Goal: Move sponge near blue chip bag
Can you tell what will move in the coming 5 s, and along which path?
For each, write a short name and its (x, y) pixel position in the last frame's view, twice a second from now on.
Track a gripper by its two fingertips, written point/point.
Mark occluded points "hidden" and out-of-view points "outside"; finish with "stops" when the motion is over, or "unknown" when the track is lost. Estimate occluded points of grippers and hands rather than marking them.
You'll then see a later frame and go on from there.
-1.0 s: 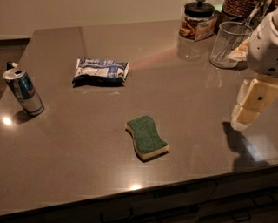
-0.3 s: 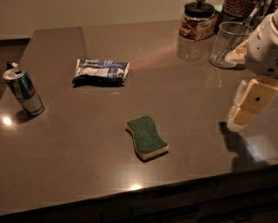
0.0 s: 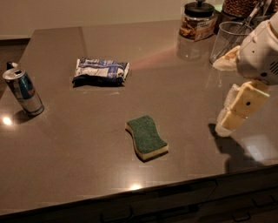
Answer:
green and yellow sponge: (146, 138) (146, 138) (146, 138) (146, 138) (146, 138) (146, 138) (146, 138) (147, 136) (148, 130) (144, 107) (139, 96)
robot gripper: (221, 133)/(213, 65) (193, 140)/(186, 70) (163, 145)/(158, 74) (143, 149)/(140, 79) (143, 150)/(141, 86) (153, 158)/(148, 97) (155, 163)/(149, 105) (153, 161)/(147, 110) (149, 149)/(148, 108) (144, 125)/(146, 89) (138, 112)/(142, 80)

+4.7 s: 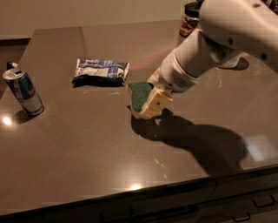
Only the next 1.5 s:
green and yellow sponge: (143, 100) (136, 95) (130, 90) (125, 86)
robot gripper: (143, 116)/(146, 83) (135, 110)/(140, 79) (127, 104)/(133, 75) (122, 100)/(129, 73)

